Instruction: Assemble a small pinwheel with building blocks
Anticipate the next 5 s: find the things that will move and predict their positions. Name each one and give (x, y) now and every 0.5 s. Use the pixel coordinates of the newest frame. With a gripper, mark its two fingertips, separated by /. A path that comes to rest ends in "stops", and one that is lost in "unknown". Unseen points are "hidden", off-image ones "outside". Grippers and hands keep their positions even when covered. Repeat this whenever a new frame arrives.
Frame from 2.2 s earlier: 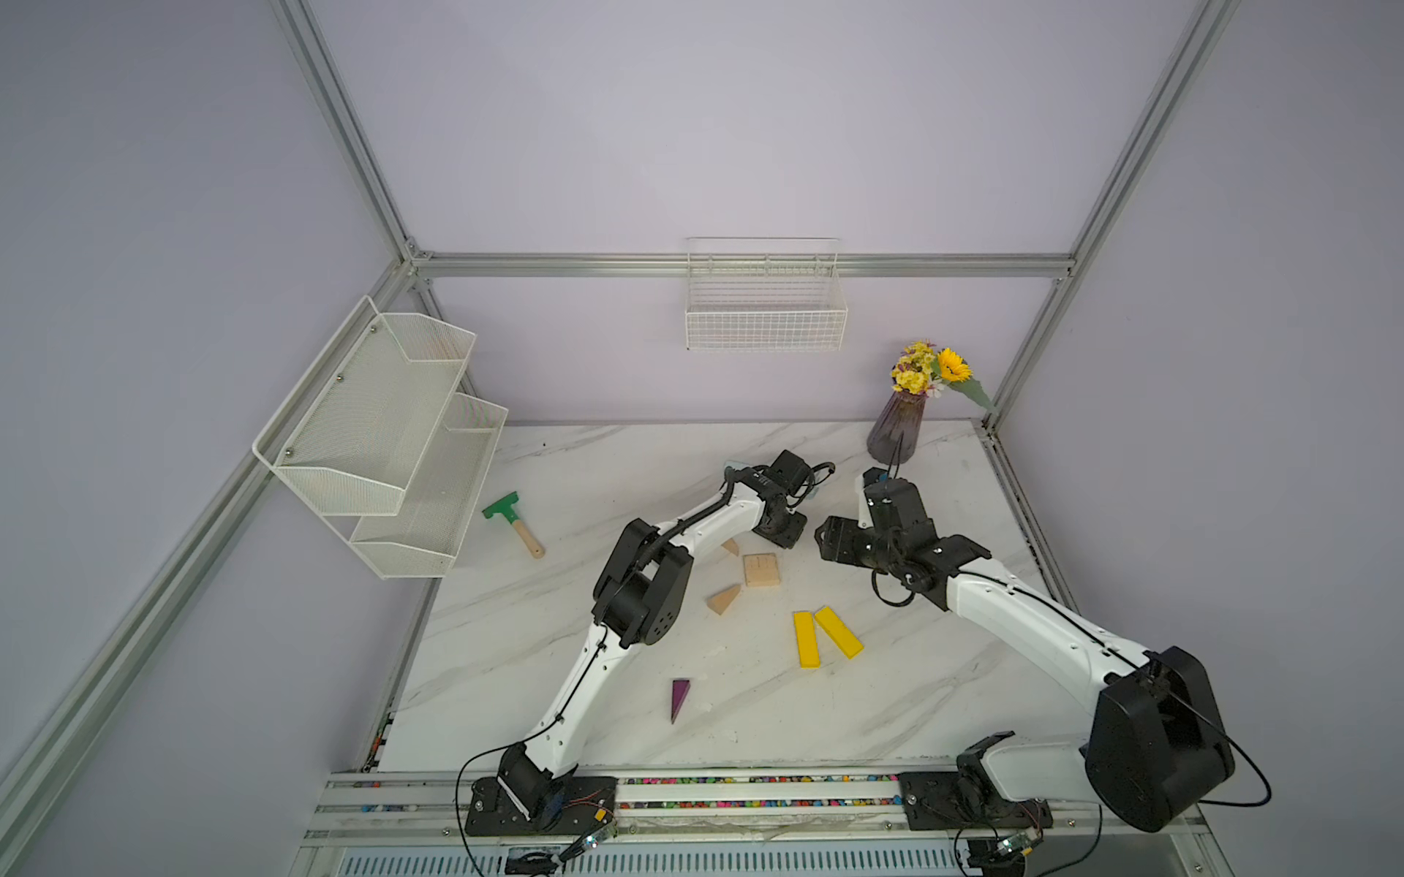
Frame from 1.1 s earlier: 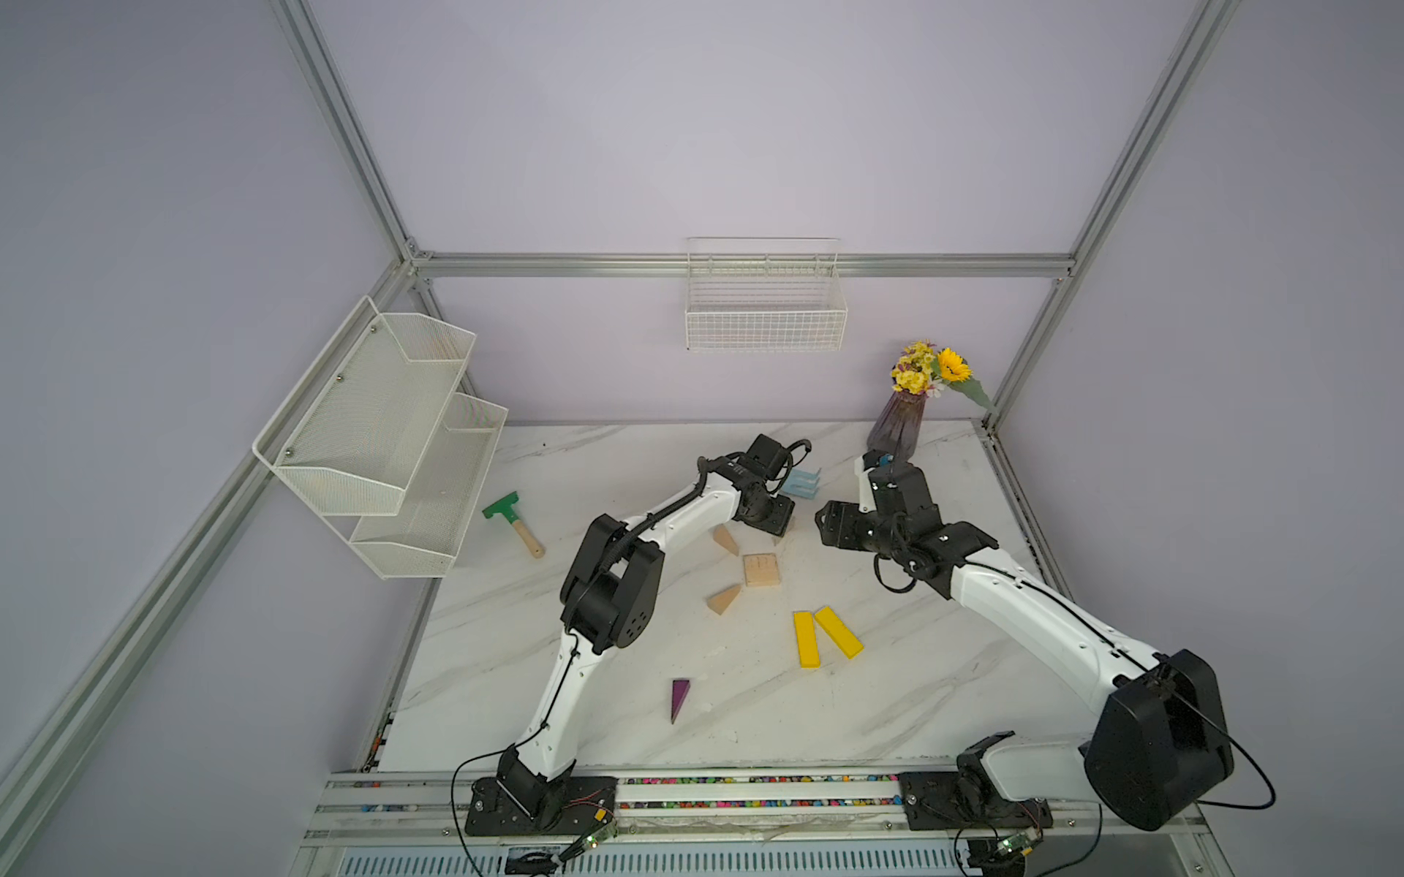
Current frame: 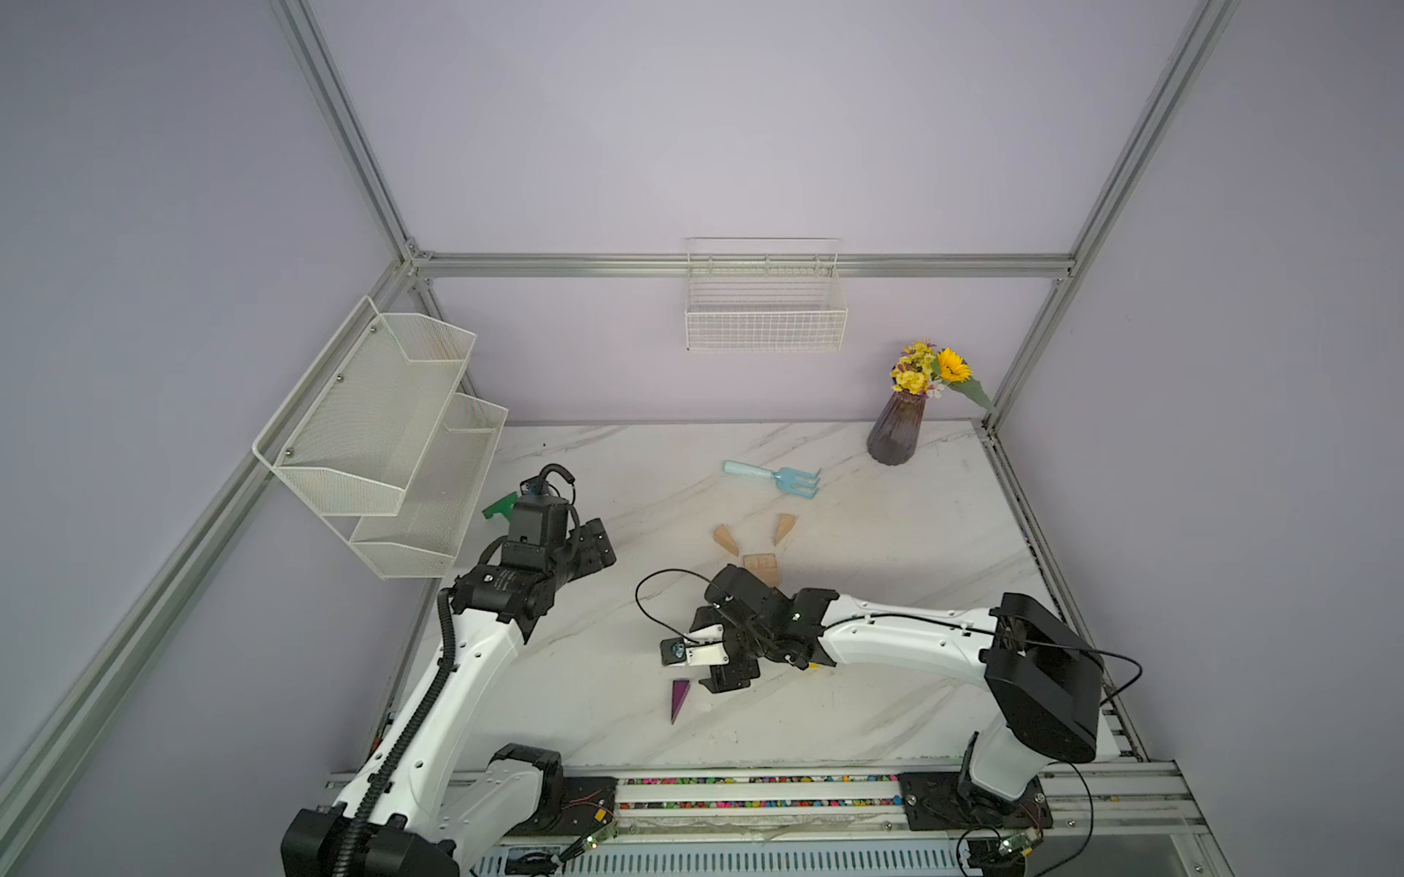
purple wedge block: (680, 697) (680, 697) hidden hidden (744, 574) (775, 572) (795, 583) (803, 588) (805, 588) (805, 588) hidden
robot's left gripper: (559, 553)/(606, 535) (555, 560)/(603, 540) (558, 561)/(605, 541) (560, 565)/(607, 545) (562, 565)/(609, 545) (571, 565)/(618, 545) (576, 567)/(622, 547) (577, 568)/(624, 548) (578, 568)/(625, 548) (579, 551)/(630, 531) (581, 529)/(632, 510)
robot's right gripper: (700, 682)/(691, 636) (689, 709)/(675, 670) (671, 699)/(664, 679) (673, 695)/(669, 682) (696, 619)/(697, 605) (796, 573)/(802, 563) (801, 592)/(806, 583) (805, 593)/(810, 584) (803, 600)/(813, 581) (806, 570)/(827, 540) (794, 574)/(826, 564)

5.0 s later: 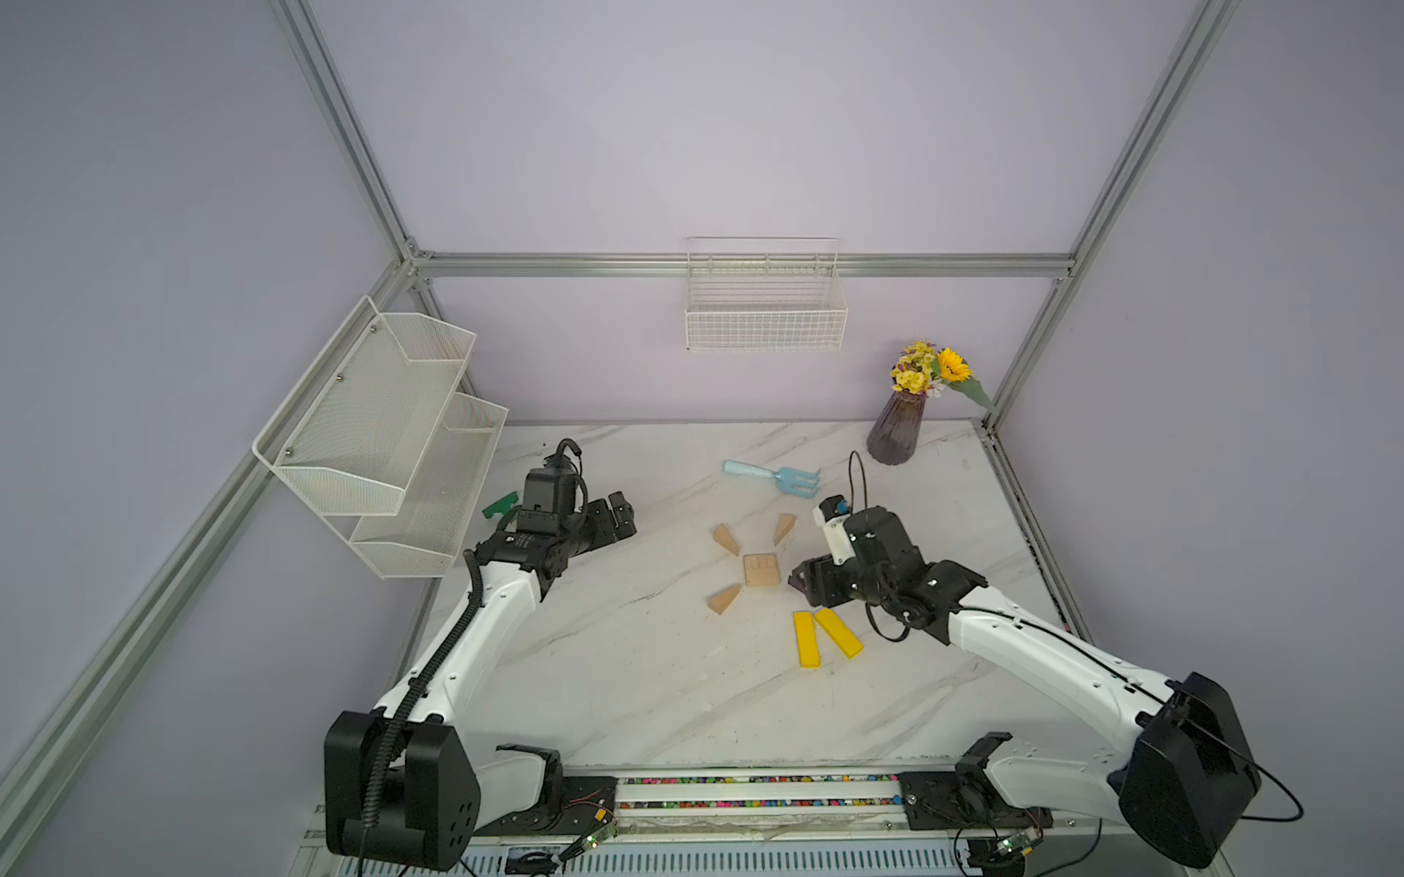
yellow rectangular block: (805, 638) hidden (805, 638) (810, 642) (789, 630) (776, 623) (769, 623) (768, 616) stops
robot's left gripper: (581, 529)/(632, 510) (584, 532)/(635, 515) (588, 539)/(638, 523) (586, 545)/(637, 531) (584, 553)/(635, 540) (584, 558)/(635, 545) (585, 559)/(636, 546) (585, 565)/(636, 552) stops
robot's right gripper: (794, 574)/(826, 564) (776, 645)/(808, 646) (778, 634)/(809, 638) (792, 641)/(822, 645) (775, 630)/(790, 631) (755, 616)/(779, 617) (756, 607)/(774, 608) (757, 600)/(774, 601) stops

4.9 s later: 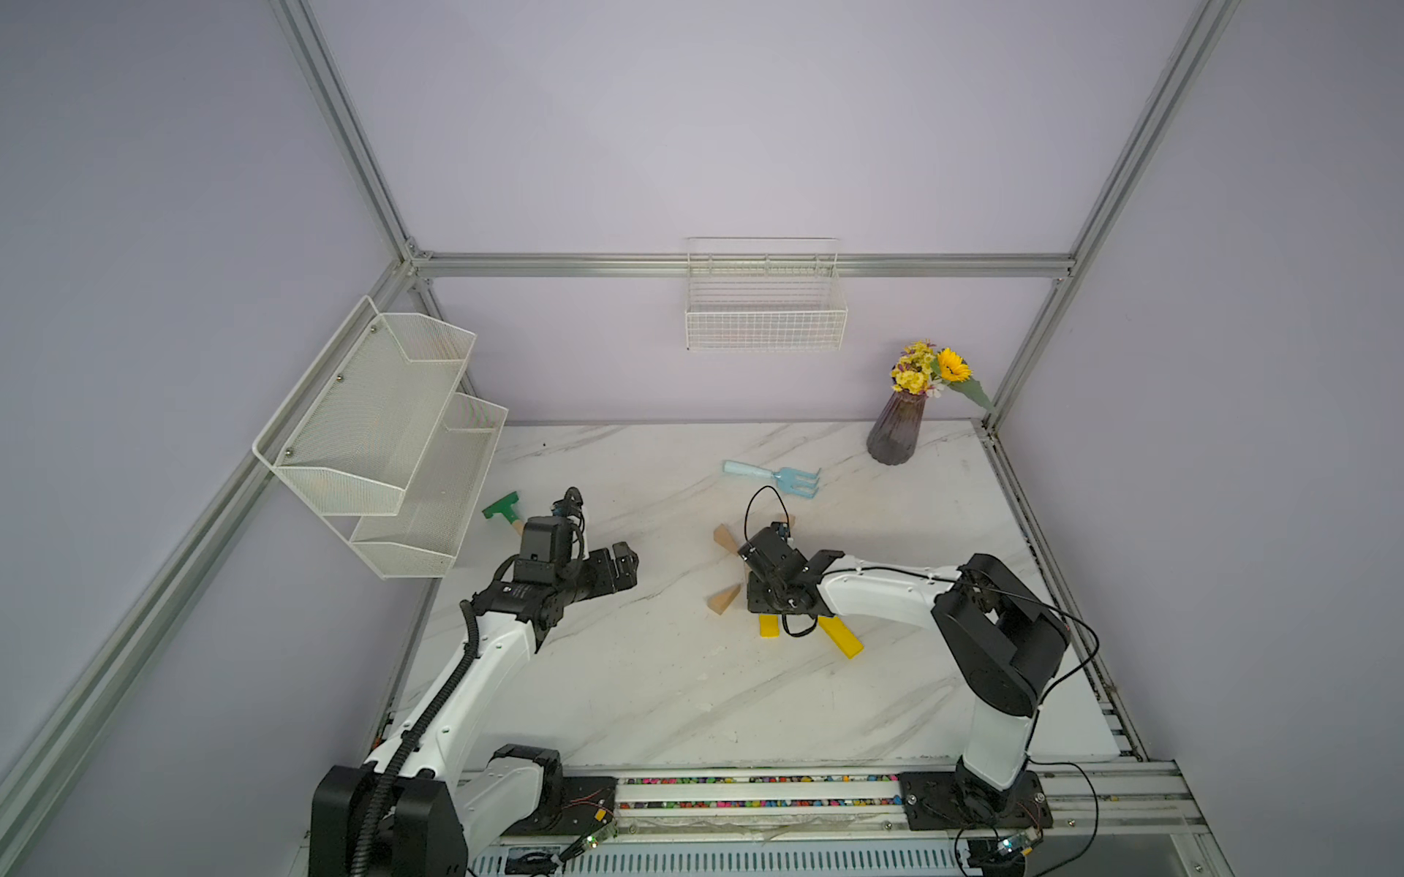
yellow rectangular block: (838, 631) (838, 631) hidden (842, 634) (827, 642) (787, 666) (772, 671) stops
robot's right gripper: (755, 594)/(775, 595) (756, 577)/(785, 578) (811, 636)/(842, 636) (825, 629)/(858, 630) (814, 636)/(829, 635) (771, 667)/(787, 666) (761, 660)/(779, 661) (765, 651)/(781, 652) (762, 649)/(780, 650) (758, 634)/(786, 637) (773, 613)/(800, 618)

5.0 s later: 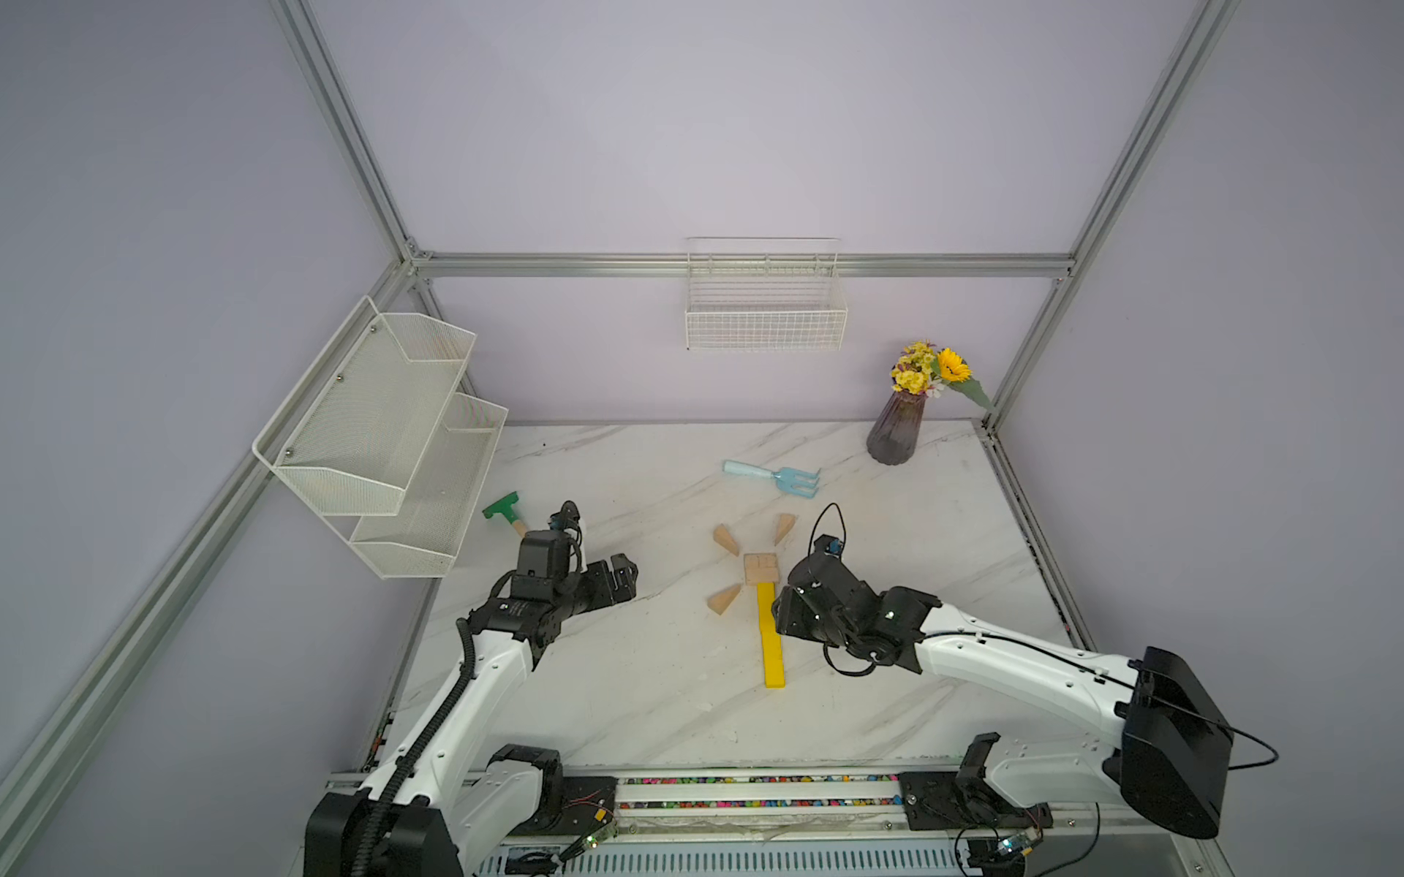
robot's right gripper: (774, 608)/(800, 613) (765, 645)/(790, 649) (759, 646)/(781, 649) (758, 645)/(779, 648) (768, 666)/(768, 666) (774, 700)/(774, 700) (773, 696)/(773, 696) (774, 694)/(774, 694) (774, 693)/(774, 693) (772, 690)/(772, 690) (770, 676)/(770, 676)

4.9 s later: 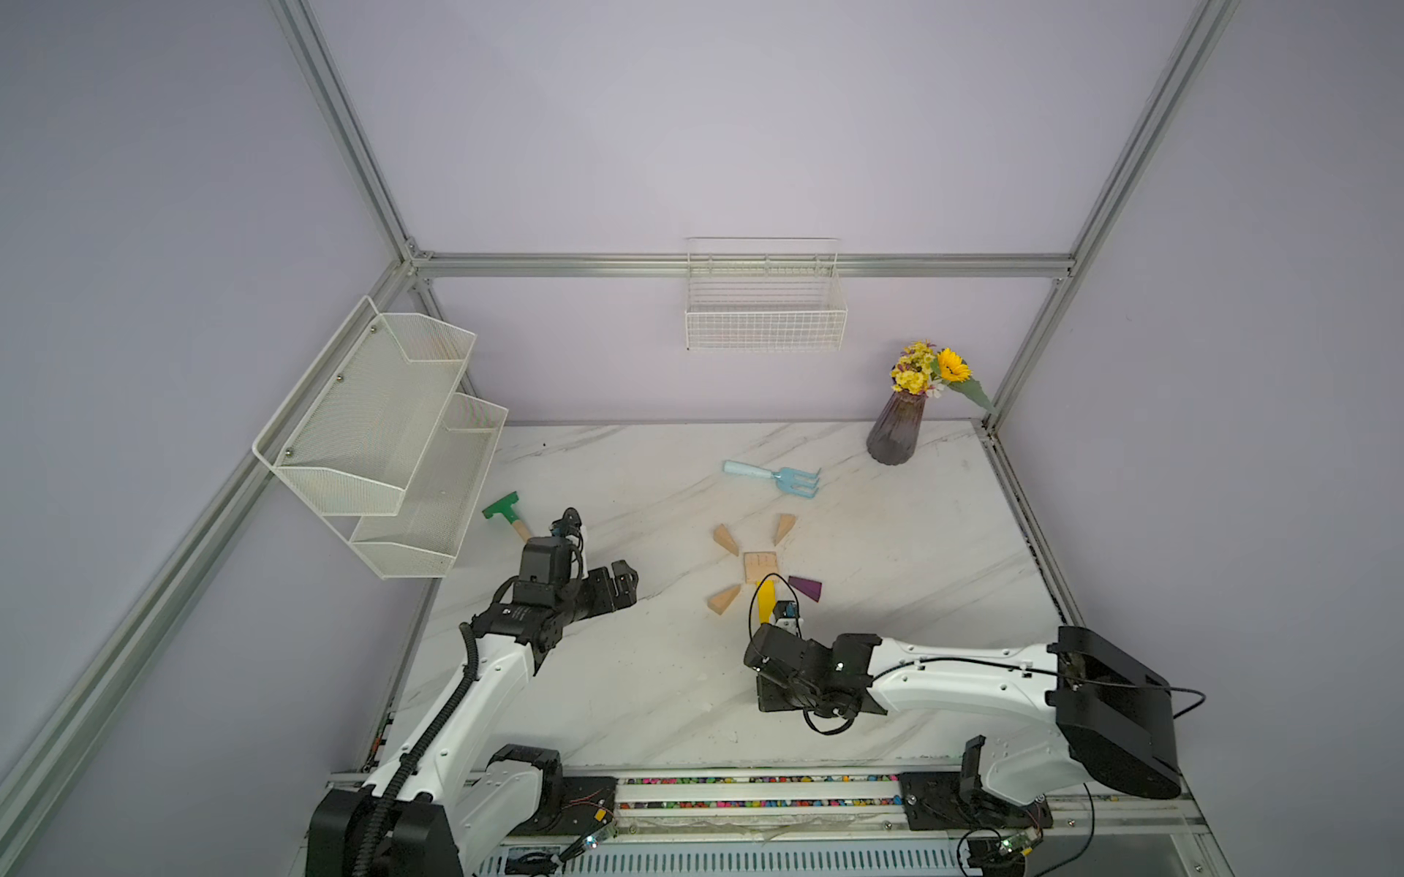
robot's right gripper: (770, 685)/(770, 685) (784, 600)/(804, 604) (768, 603)/(797, 605) (754, 614)/(783, 616) (750, 617)/(780, 618) (747, 613)/(775, 615) (747, 613)/(773, 615) (745, 590)/(777, 592) (757, 567)/(790, 569) (755, 602)/(788, 603) (752, 604)/(780, 606)

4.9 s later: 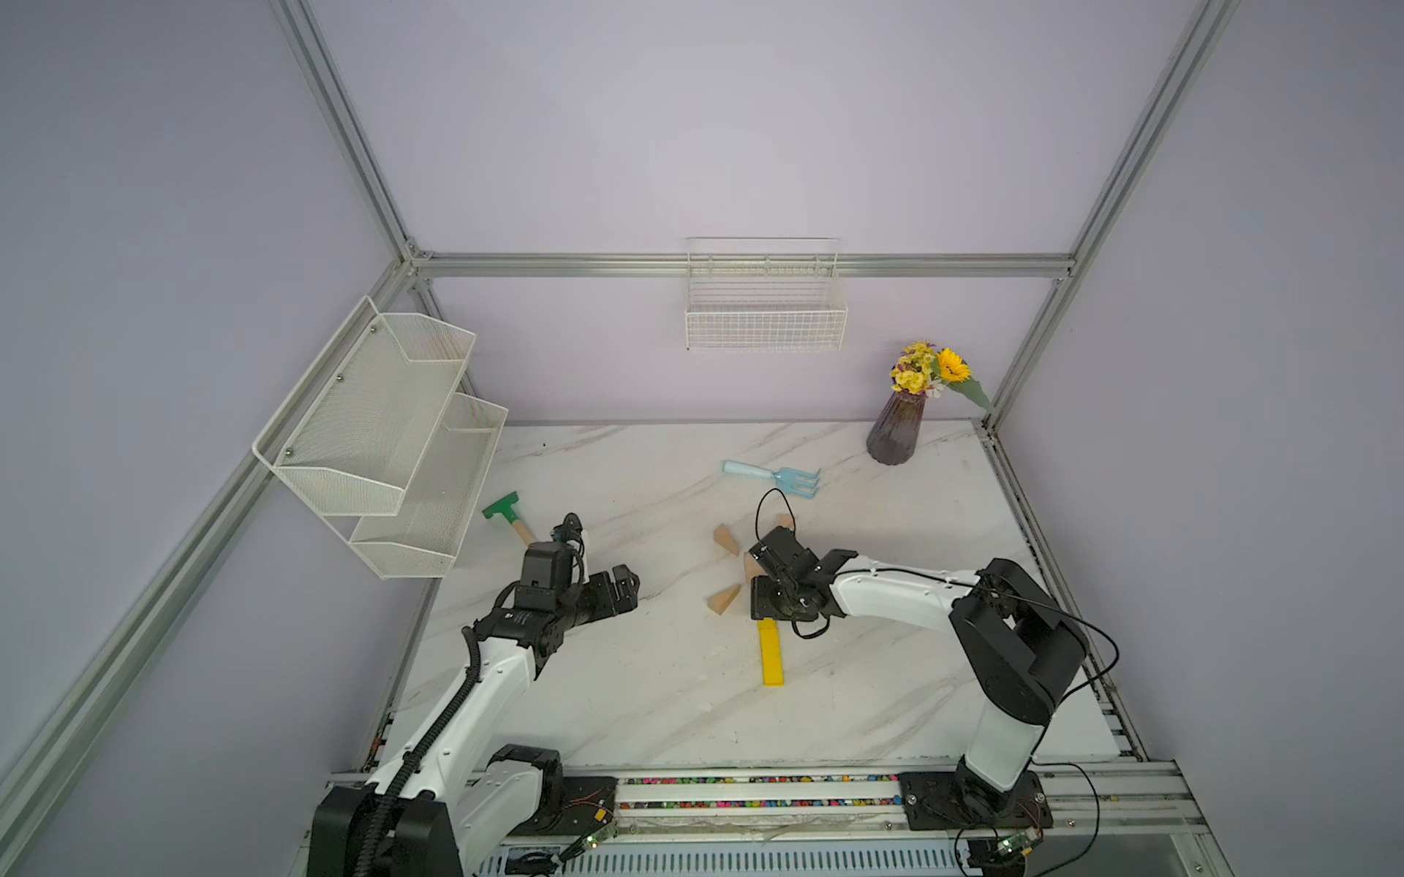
robot's left gripper: (588, 595)/(637, 581) (589, 595)/(638, 581) (589, 594)/(638, 580) (589, 594)/(638, 580) (589, 592)/(638, 578) (589, 592)/(638, 578) (589, 592)/(638, 578) (590, 592)/(638, 578) (590, 592)/(638, 578) (585, 590)/(635, 576) (544, 557)/(601, 548)
robot's right gripper: (752, 605)/(782, 606) (753, 603)/(777, 605) (754, 603)/(776, 605) (754, 603)/(775, 604) (746, 582)/(779, 585) (745, 562)/(781, 565) (742, 559)/(778, 563) (743, 563)/(777, 566) (743, 562)/(775, 566) (740, 541)/(787, 545) (862, 491)/(916, 497)

